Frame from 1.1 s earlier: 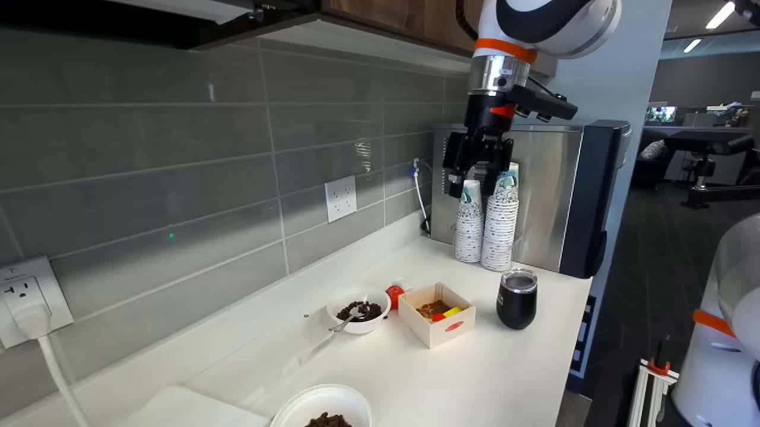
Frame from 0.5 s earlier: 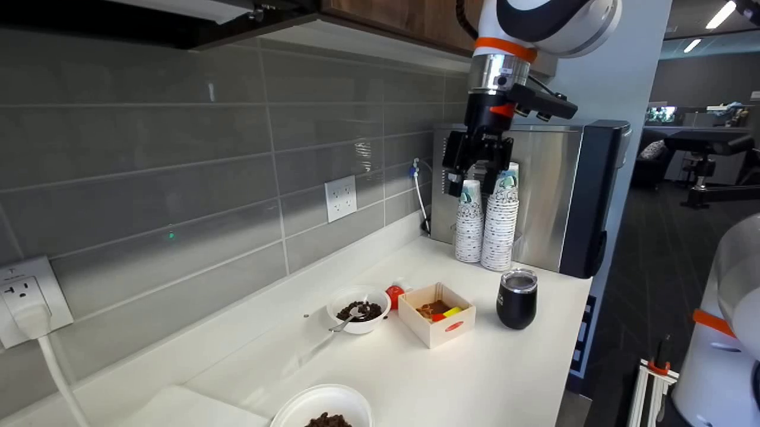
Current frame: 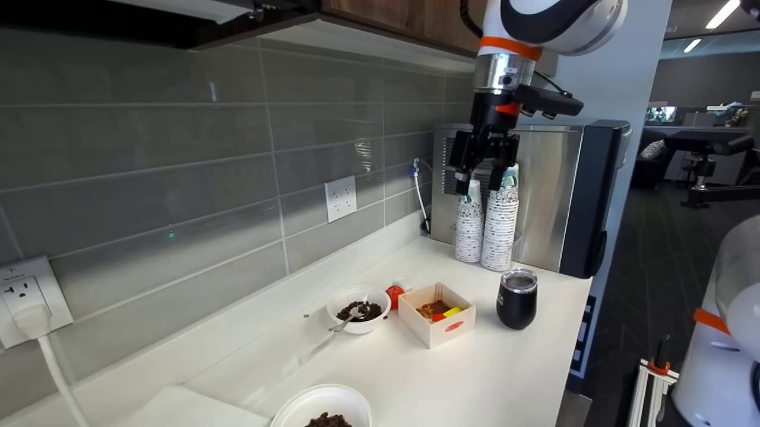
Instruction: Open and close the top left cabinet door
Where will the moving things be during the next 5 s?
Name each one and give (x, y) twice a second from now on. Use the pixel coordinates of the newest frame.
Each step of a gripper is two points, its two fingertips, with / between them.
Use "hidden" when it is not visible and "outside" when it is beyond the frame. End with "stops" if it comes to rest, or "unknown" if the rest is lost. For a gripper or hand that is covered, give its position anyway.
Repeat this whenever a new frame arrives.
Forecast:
dark wooden cabinet door: (432, 21) (432, 21) (432, 21) (432, 21) (432, 21) (432, 21) (432, 21) (432, 21) (433, 21) (441, 21) (465, 20)
gripper: (494, 190)/(464, 194) (542, 142)/(510, 147) (582, 47)/(544, 49) outside outside outside (545, 10)/(506, 14) (549, 11)/(511, 15) (549, 10)/(511, 16) (566, 8)/(526, 13) outside/(569, 5)

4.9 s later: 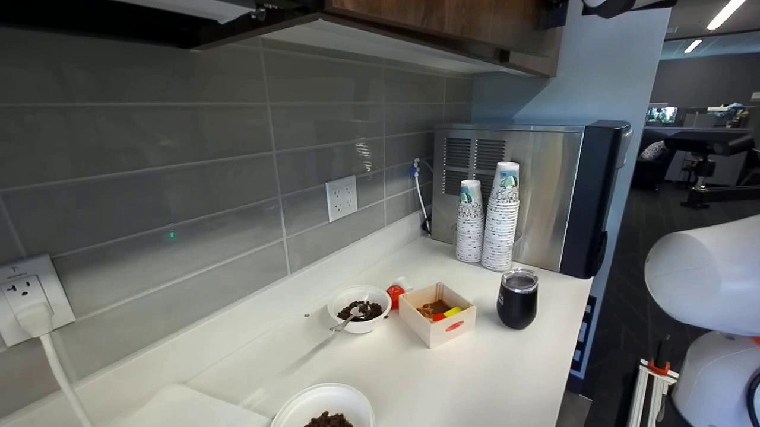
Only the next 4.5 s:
dark wooden cabinet door: (458, 20) (483, 19) (494, 21) (492, 21) (491, 20) (474, 21) (456, 21) (437, 21) stops
gripper: (600, 2)/(557, 8) outside outside outside outside outside (595, 5)/(553, 8) (561, 12)/(524, 11) (534, 21)/(501, 14) (559, 32)/(527, 25)

